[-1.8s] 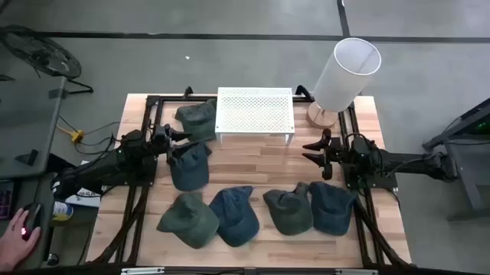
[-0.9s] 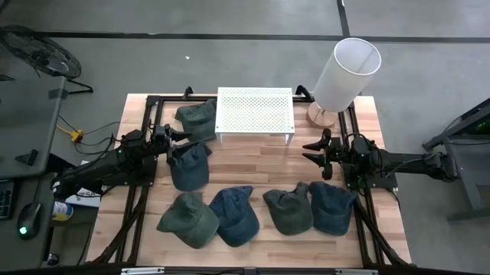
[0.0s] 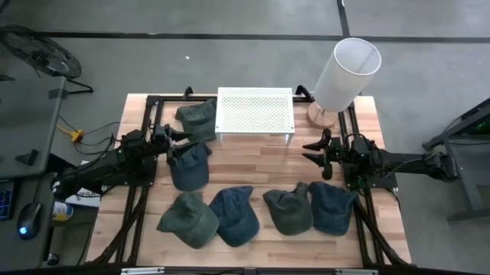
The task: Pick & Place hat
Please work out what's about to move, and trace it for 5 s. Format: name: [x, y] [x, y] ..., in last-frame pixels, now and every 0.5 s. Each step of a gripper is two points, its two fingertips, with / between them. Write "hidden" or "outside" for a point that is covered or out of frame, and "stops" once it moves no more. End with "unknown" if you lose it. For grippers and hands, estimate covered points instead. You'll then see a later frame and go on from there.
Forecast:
robot's right gripper: [302, 154]/[302, 147] [302, 154]/[302, 147] [302, 154]/[302, 147] [302, 152]/[303, 145] [306, 148]/[306, 142] [304, 146]/[305, 140] [299, 154]/[300, 148] [299, 155]/[301, 150] [310, 153]/[317, 147] [313, 154]/[322, 150] [316, 155]/[325, 152]

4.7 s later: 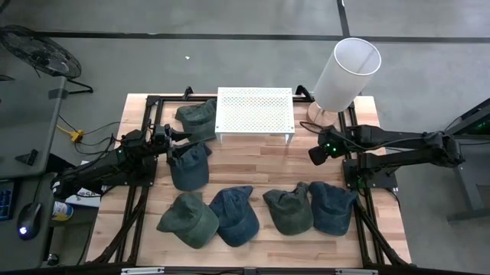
robot's right gripper: [314, 154]/[323, 151] [316, 155]/[326, 152] [316, 163]/[325, 160] [316, 181]/[325, 177] [318, 190]/[326, 184] [327, 195]/[336, 189] [331, 198]/[343, 196] [326, 197]/[337, 197] [325, 196]/[335, 197] [329, 195]/[331, 196] [330, 190]/[330, 190]

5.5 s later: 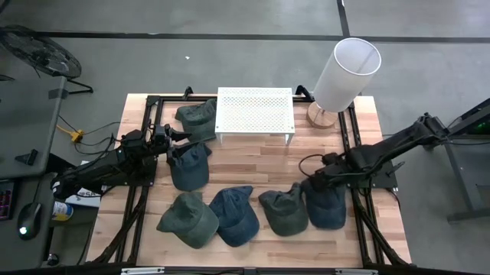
blue baseball cap: [325, 202] [316, 186] [302, 168] [284, 145] [266, 121] [272, 111] stops
robot's right gripper: [327, 184]/[327, 184] [329, 171]/[329, 171] [309, 158]/[309, 158] [279, 130]/[279, 130] [272, 109]/[272, 109] [277, 96]/[277, 96] [275, 94]/[275, 94] [274, 90]/[274, 90] [271, 92]/[271, 92] [272, 91]/[273, 91] [271, 92]/[275, 91]

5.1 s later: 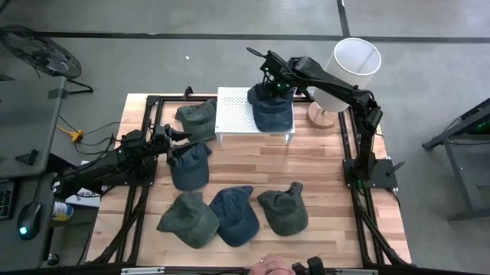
robot's right gripper: [271, 93]/[276, 92] [272, 91]/[280, 89] [278, 90]/[286, 88] [283, 110]/[292, 107] [278, 149]/[285, 142] [277, 180]/[283, 173] [283, 193]/[290, 187] [282, 201]/[289, 197] [280, 206]/[288, 202] stops

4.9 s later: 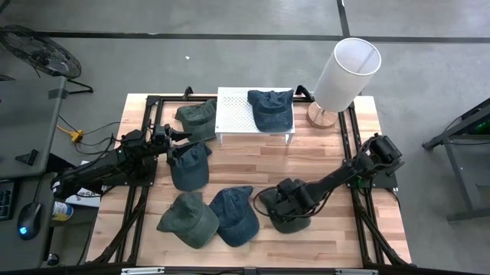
dark green baseball cap: [286, 208] [290, 207] [292, 205] [289, 203] [285, 204] [280, 203] [274, 198] [268, 192] [260, 187] [255, 176] [255, 168]
robot's left gripper: [192, 135]/[194, 145] [192, 135]/[194, 145] [192, 135]/[194, 145] [192, 135]/[194, 145] [192, 134]/[194, 144] [189, 130]/[193, 138] [190, 131]/[193, 139] [190, 132]/[193, 140] [194, 138]/[193, 147] [206, 139]/[205, 145] [221, 141]/[222, 143]
robot's right gripper: [280, 206]/[292, 199] [287, 207]/[294, 203] [291, 204]/[292, 204] [289, 200]/[289, 200] [287, 203]/[288, 203] [282, 198]/[283, 198] [278, 193]/[279, 193] [273, 188]/[274, 188] [264, 184]/[265, 184] [261, 175]/[261, 175] [259, 172]/[259, 171]

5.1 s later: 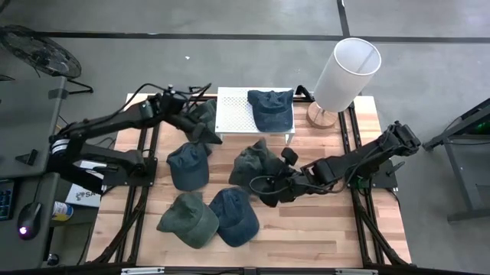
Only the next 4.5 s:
dark green baseball cap: [255, 167] [257, 154] [256, 152] [255, 151] [253, 151] [238, 164] [235, 173] [233, 182] [232, 187] [233, 188]
robot's left gripper: [221, 141]/[222, 143] [227, 147]/[230, 151] [240, 139]/[245, 143] [246, 140]/[250, 143] [248, 148]/[248, 148] [242, 163]/[242, 163] [233, 175]/[233, 175] [231, 179]/[231, 179] stops
robot's right gripper: [259, 171]/[259, 170] [260, 156]/[261, 156] [258, 156]/[258, 155] [258, 156]/[258, 155] [257, 155]/[258, 154] [252, 176]/[256, 168] [250, 169]/[250, 159] [250, 168]/[249, 158] [251, 172]/[249, 162] [253, 172]/[252, 165]

